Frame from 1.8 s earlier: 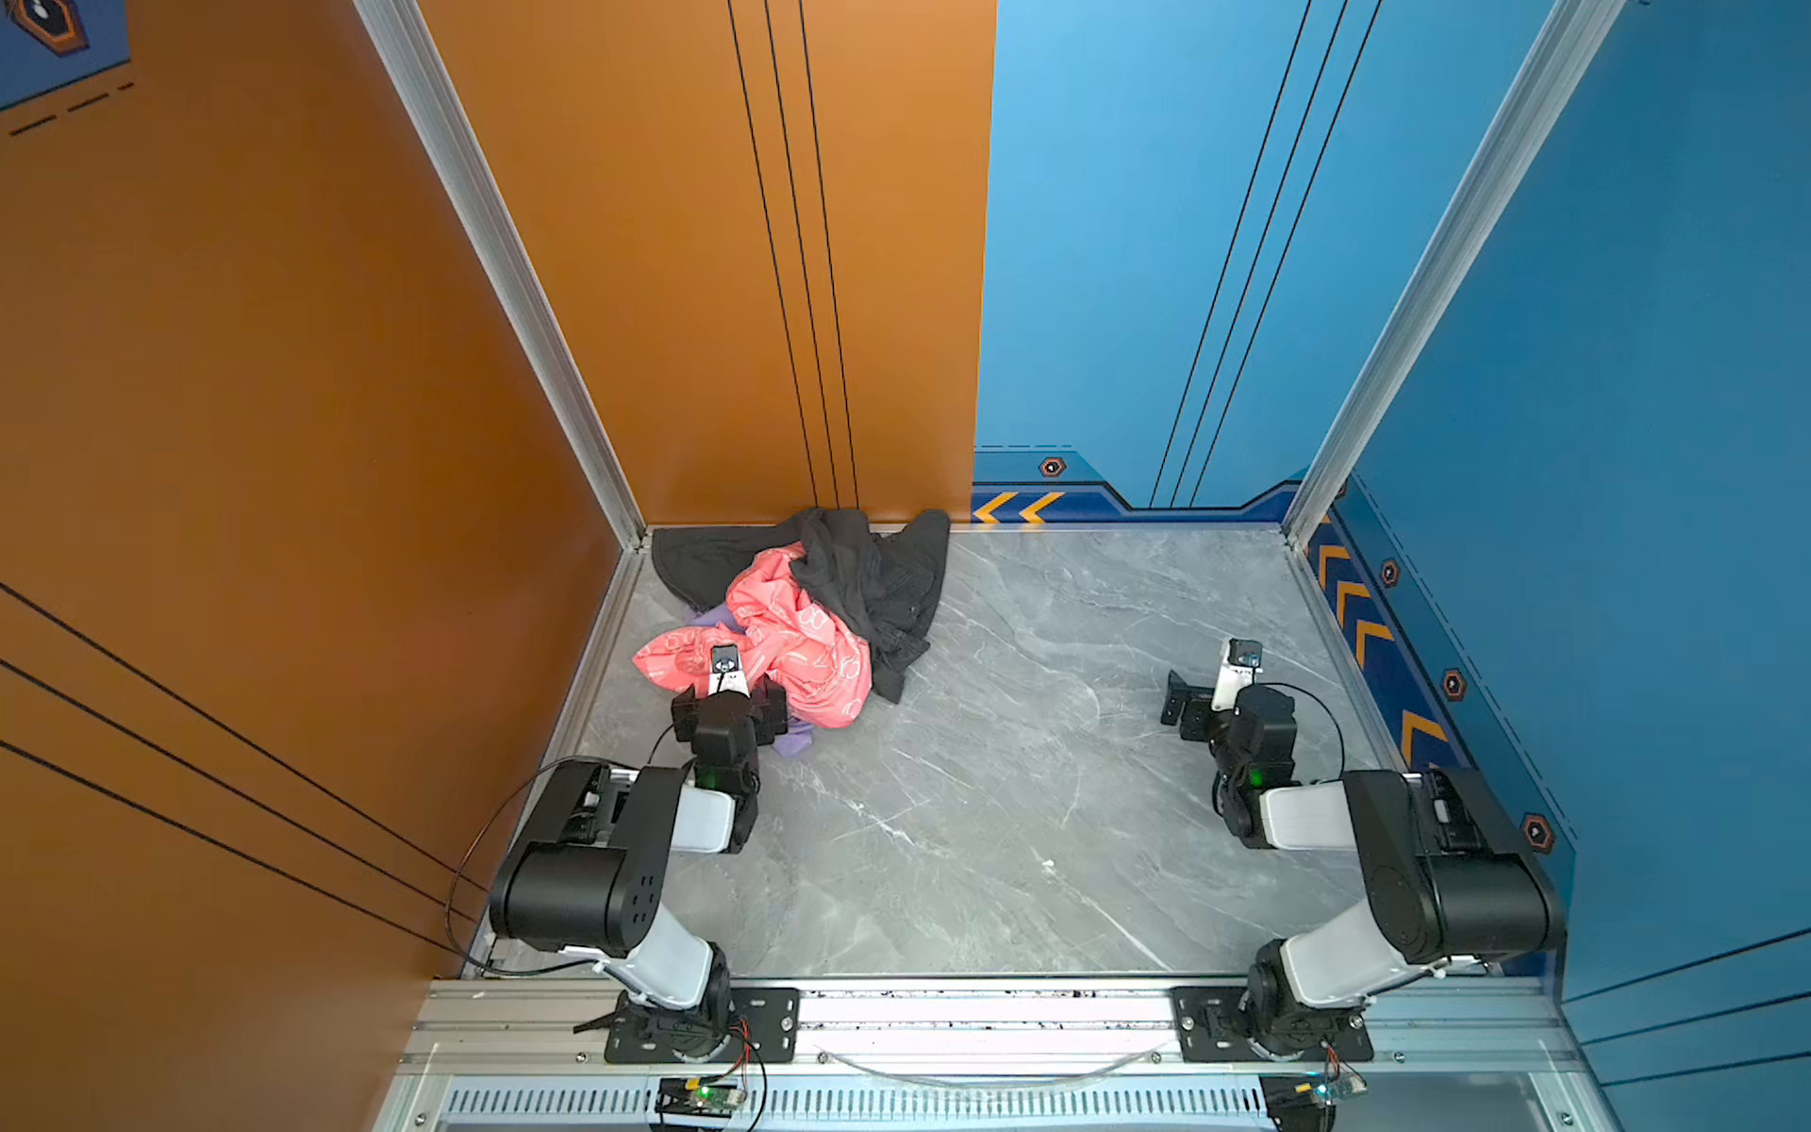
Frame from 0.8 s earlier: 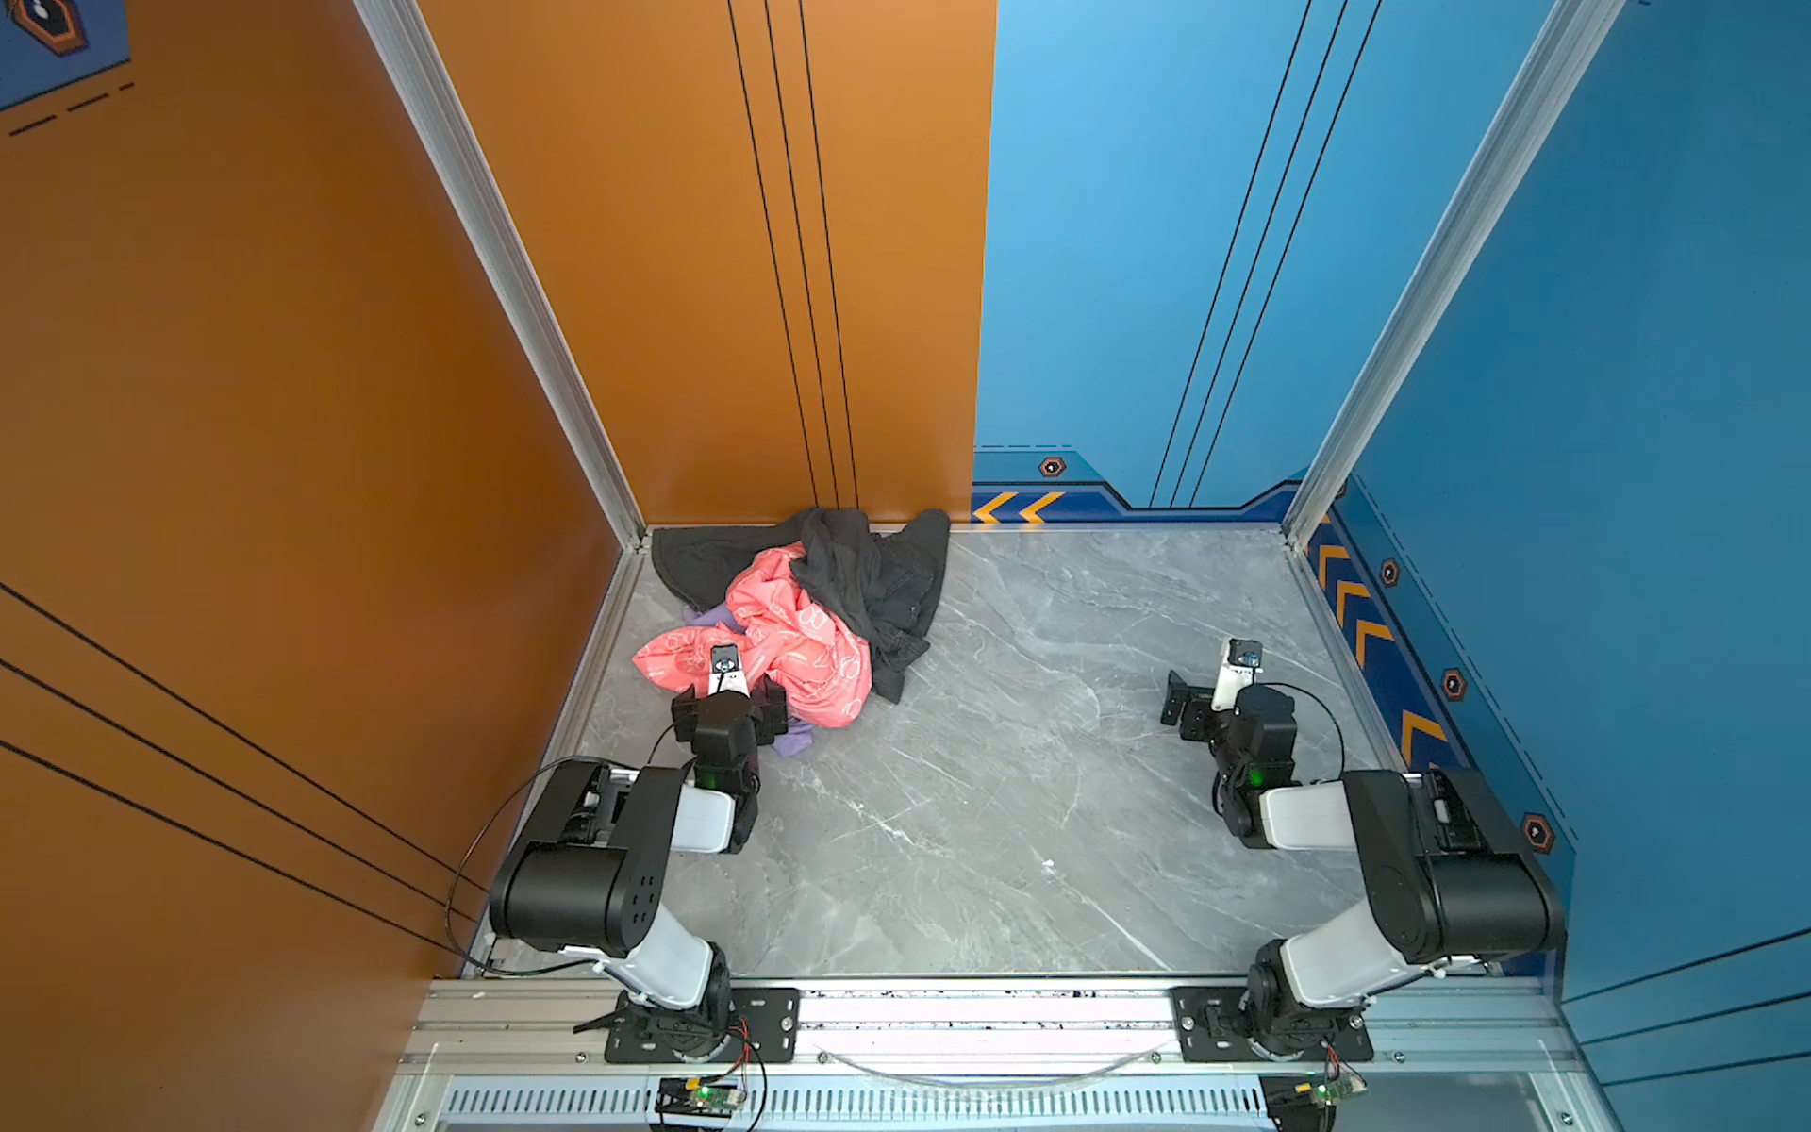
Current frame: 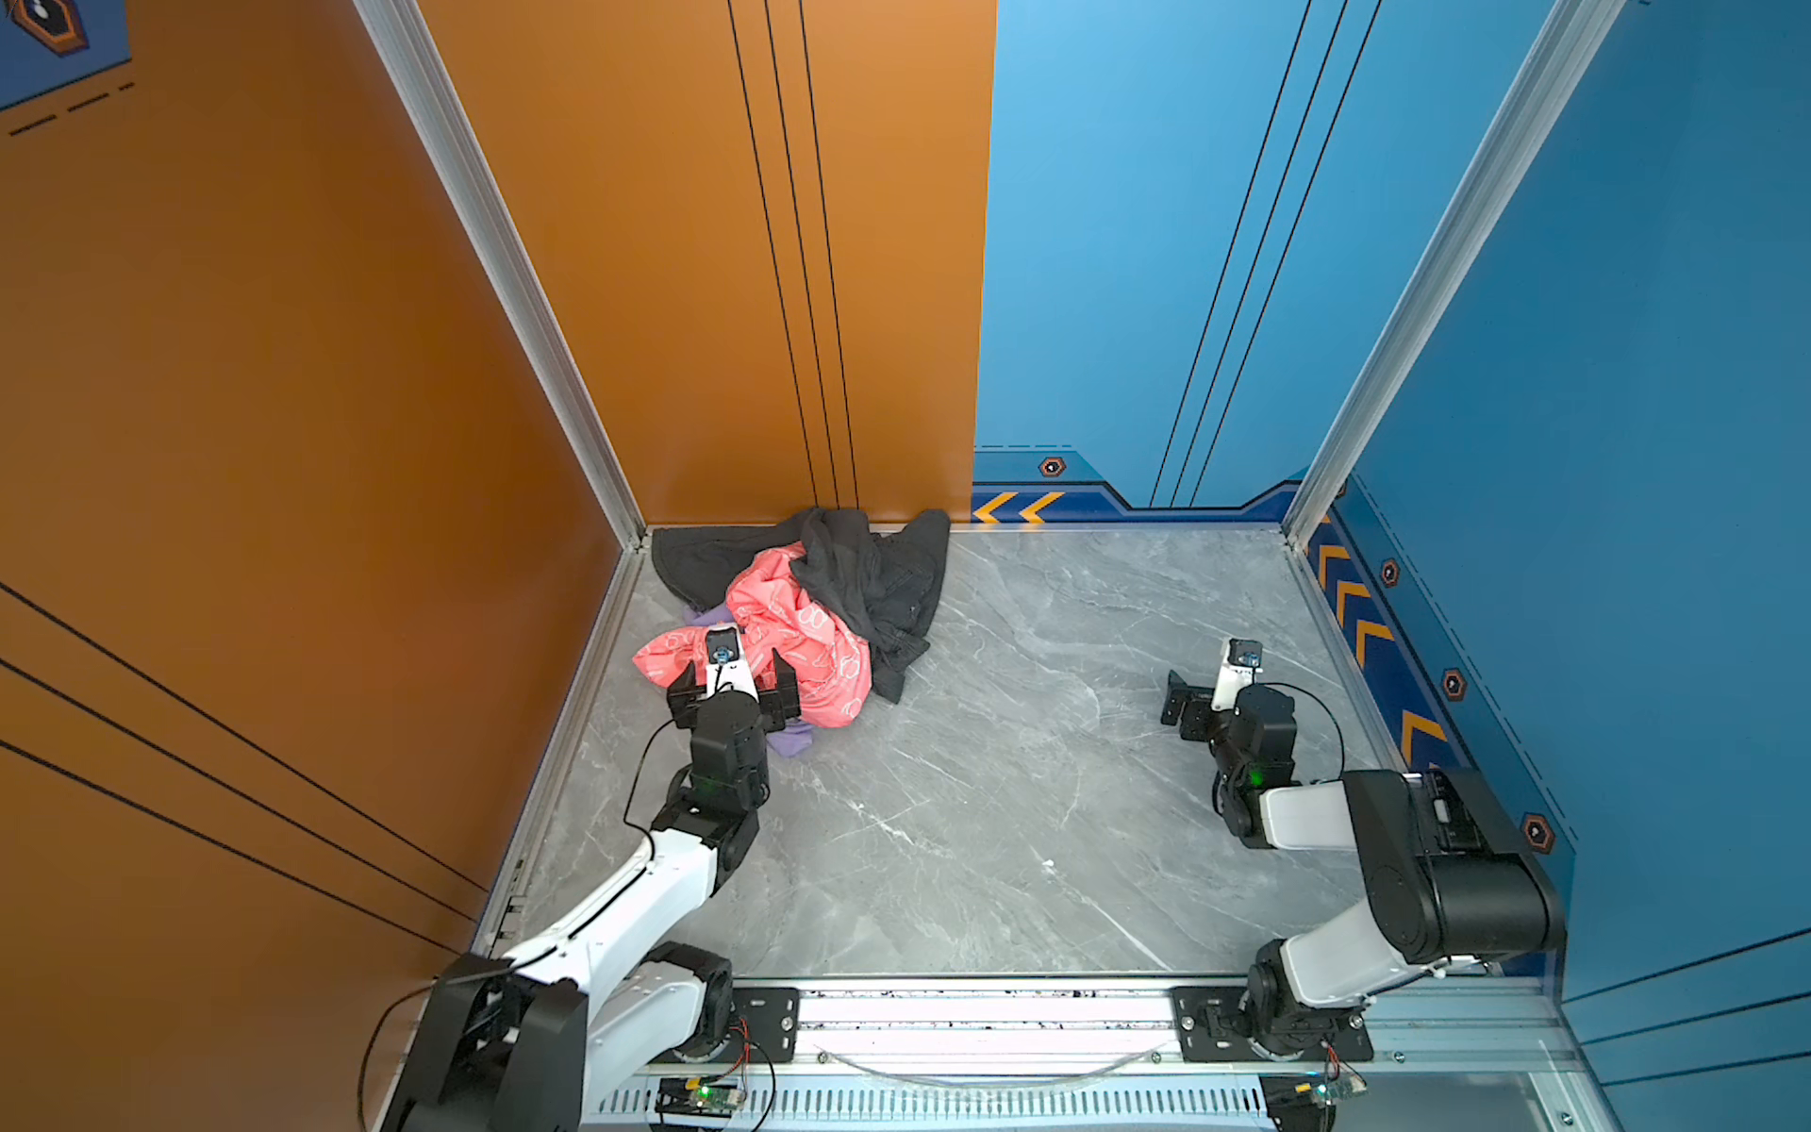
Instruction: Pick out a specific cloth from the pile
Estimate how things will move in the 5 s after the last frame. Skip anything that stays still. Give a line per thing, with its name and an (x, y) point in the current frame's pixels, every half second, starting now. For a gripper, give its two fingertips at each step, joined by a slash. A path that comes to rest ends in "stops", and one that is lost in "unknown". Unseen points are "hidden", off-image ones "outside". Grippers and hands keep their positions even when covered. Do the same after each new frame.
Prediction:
purple cloth: (753, 679) (753, 679) (753, 679) (753, 679) (753, 679) (753, 679) (753, 684) (760, 687) (746, 666) (751, 634) (820, 616)
pink cloth: (770, 645) (770, 645) (770, 645) (770, 645) (770, 645) (770, 645) (774, 643) (783, 623) (778, 617) (759, 607) (734, 610)
robot's left gripper: (696, 664)/(773, 653) (670, 734)/(735, 698) (710, 760)/(746, 722) (714, 765)/(740, 727) (723, 754)/(742, 724) (733, 744)/(735, 740) (725, 698)/(726, 696) (722, 629)/(723, 628) (718, 546)/(720, 545) (740, 443)/(741, 443) (854, 419)/(856, 419)
robot's right gripper: (1173, 675)/(1242, 682) (1173, 675)/(1242, 682) (1172, 675)/(1242, 682) (1164, 662)/(1239, 660) (1105, 677)/(1175, 656) (1078, 688)/(1144, 661) (1063, 693)/(1128, 660) (1052, 692)/(1116, 656) (1044, 689)/(1108, 650) (1024, 674)/(1086, 627) (1013, 657)/(1073, 606)

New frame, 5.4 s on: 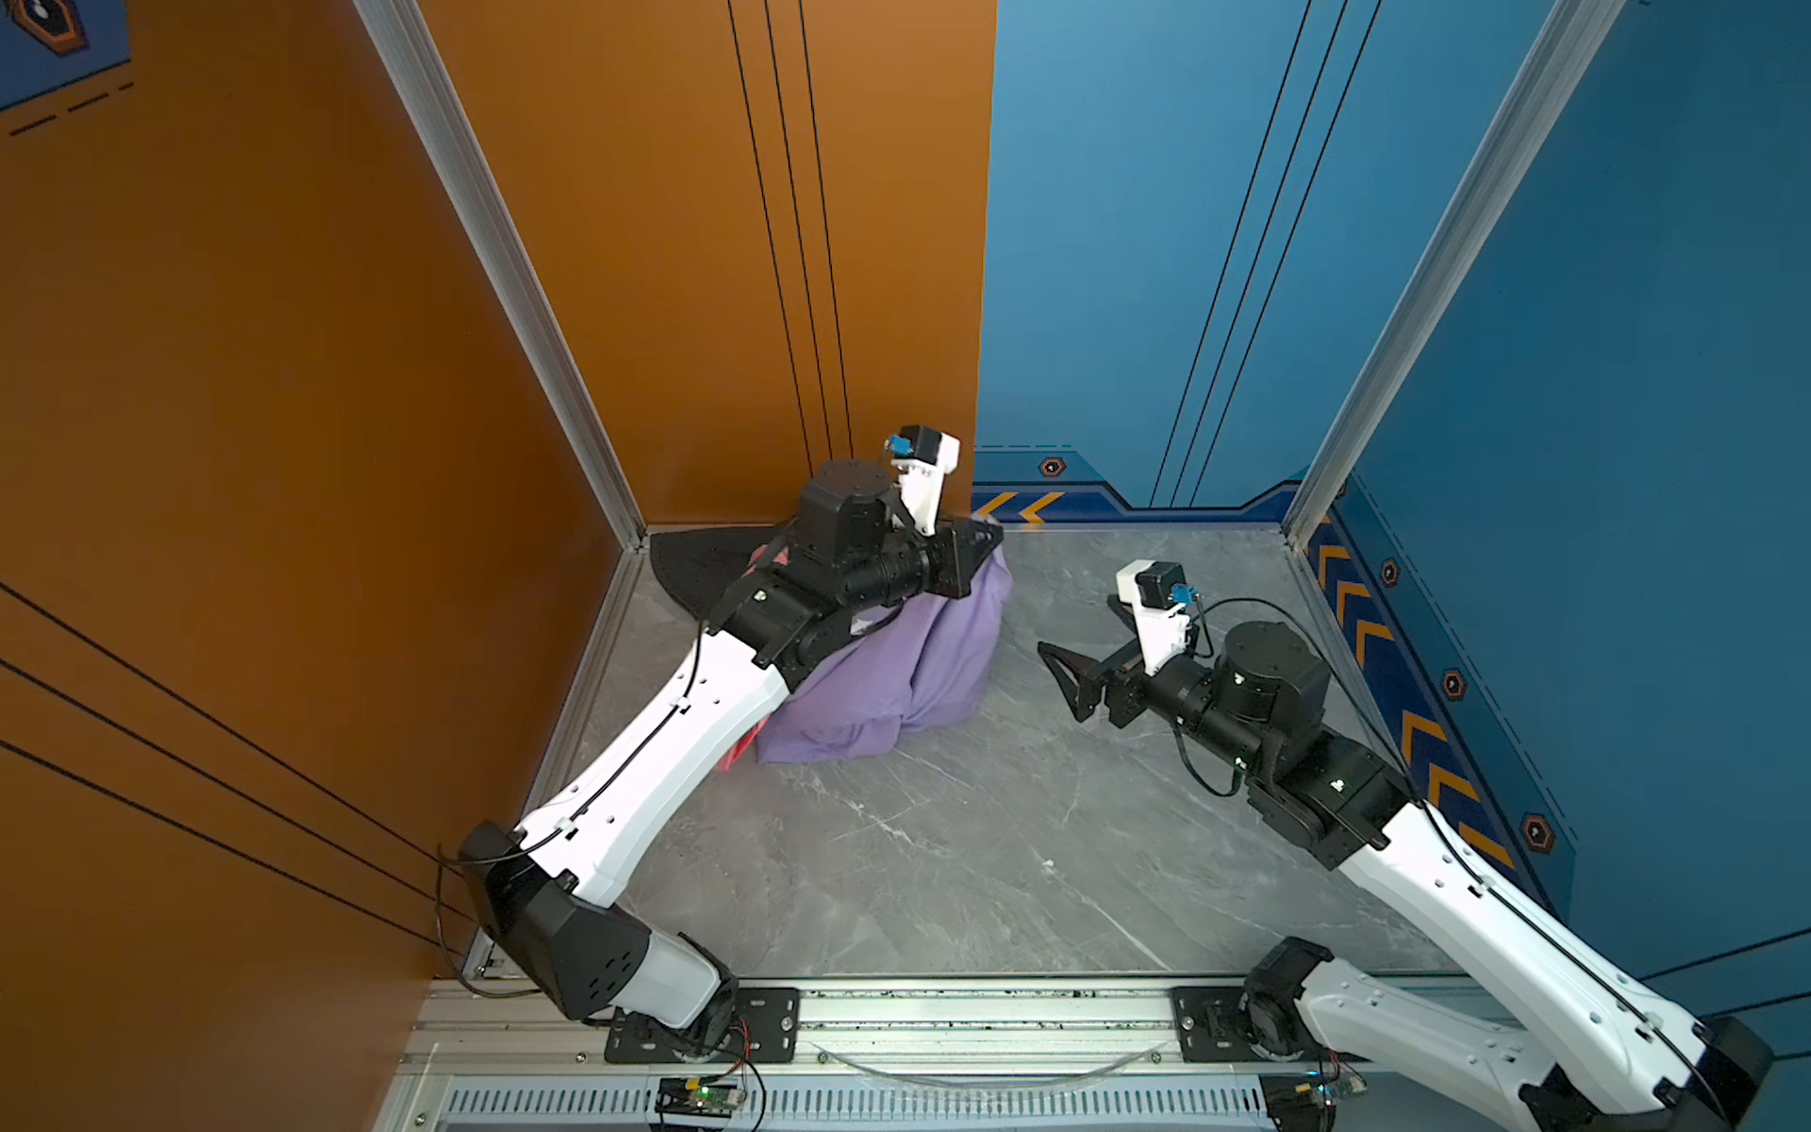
purple cloth: (886, 659) (897, 712) (903, 723) (903, 724) (903, 724) (903, 724) (901, 726) (890, 725) (894, 702) (909, 674) (974, 632)
pink cloth: (758, 665) (756, 710) (756, 710) (763, 710) (773, 710) (773, 710) (773, 709) (773, 705) (789, 708) (799, 712) (802, 718)
robot's left gripper: (1001, 534)/(1003, 535) (977, 615)/(1037, 639) (898, 630)/(969, 658) (799, 639)/(874, 640) (768, 651)/(842, 645) (760, 659)/(834, 651) (755, 667)/(829, 658) (744, 665)/(817, 652) (743, 656)/(815, 643) (746, 642)/(818, 630) (754, 640)/(825, 630)
robot's right gripper: (1041, 646)/(1107, 602) (1152, 625)/(1230, 616) (1063, 659)/(1129, 636) (939, 733)/(989, 683) (881, 753)/(918, 706) (884, 749)/(906, 723) (885, 723)/(887, 722) (872, 687)/(874, 685) (875, 633)/(877, 631) (908, 570)/(910, 568) (998, 500)/(1001, 499)

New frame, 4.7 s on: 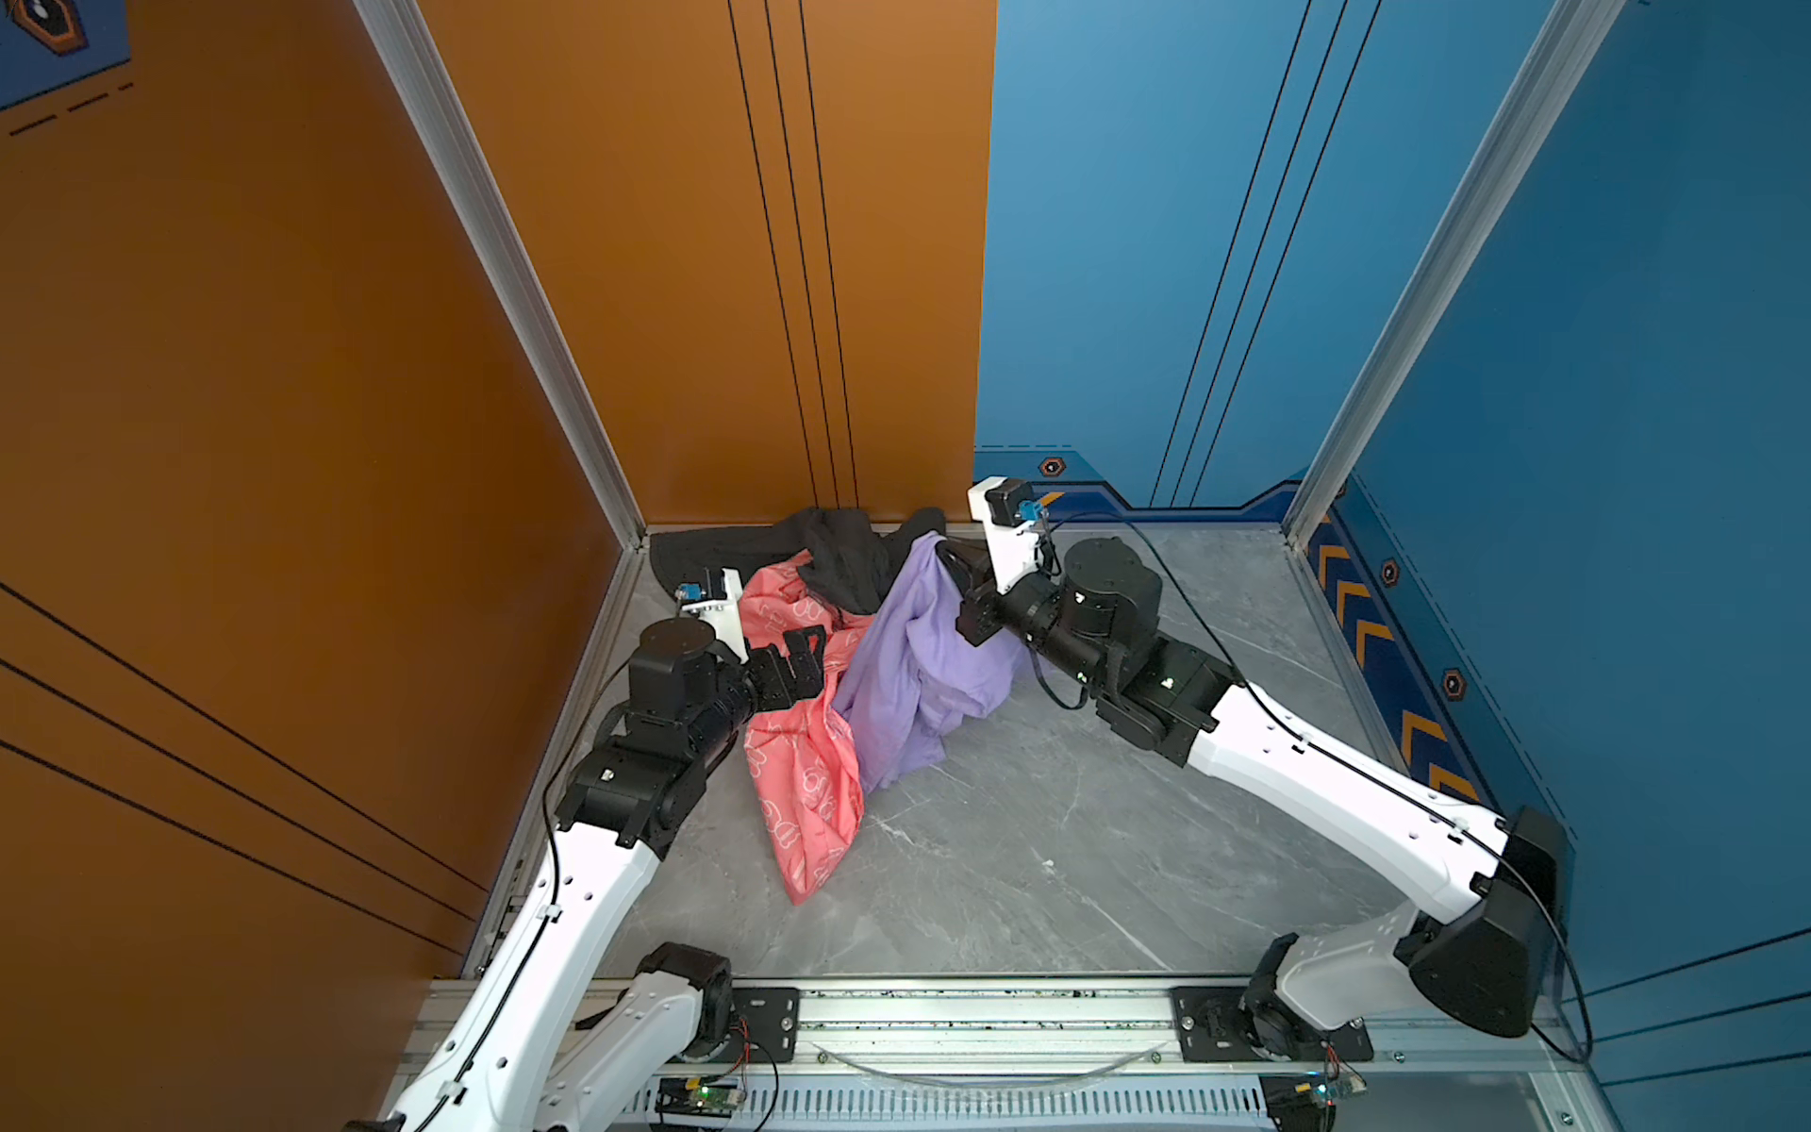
purple cloth: (920, 659) (1022, 608) (1169, 566) (1177, 560) (1182, 551) (1185, 556) (1176, 595) (1177, 614) stops
robot's right gripper: (938, 542)/(940, 541) (1077, 461)/(1079, 460) (1216, 419)/(1219, 419) (1241, 419)/(1243, 419) (1241, 410)/(1243, 410) (1245, 407)/(1247, 407) (1254, 590)/(1260, 590) (1271, 654)/(1313, 674) (1202, 545)/(1263, 569) (1168, 631)/(1225, 660) (1176, 639)/(1230, 673)

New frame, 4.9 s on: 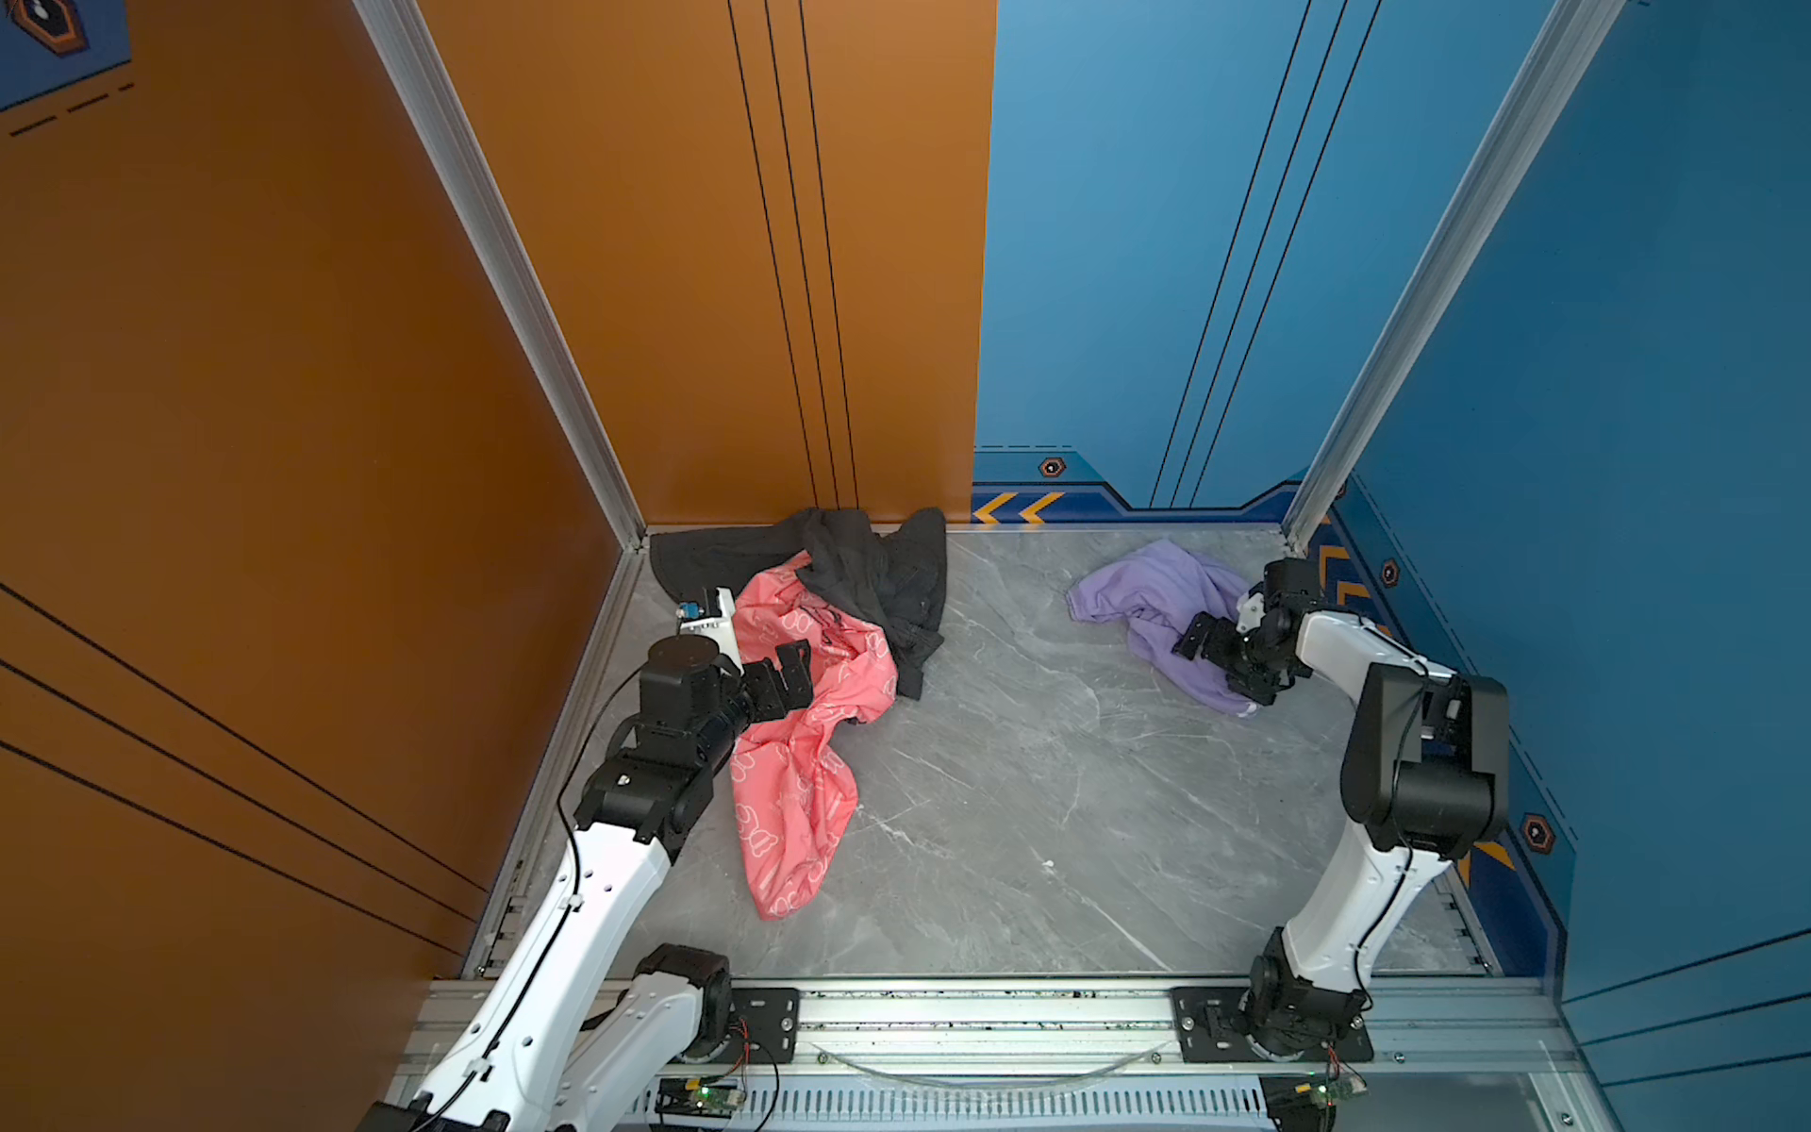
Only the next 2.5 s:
robot's left gripper: (734, 658)/(806, 645) (666, 677)/(740, 655) (663, 694)/(734, 670) (673, 670)/(746, 655) (689, 696)/(759, 685) (696, 684)/(766, 676)
robot's right gripper: (1175, 649)/(1228, 683) (1208, 582)/(1272, 602) (1198, 683)/(1267, 698) (1171, 682)/(1238, 689) stops

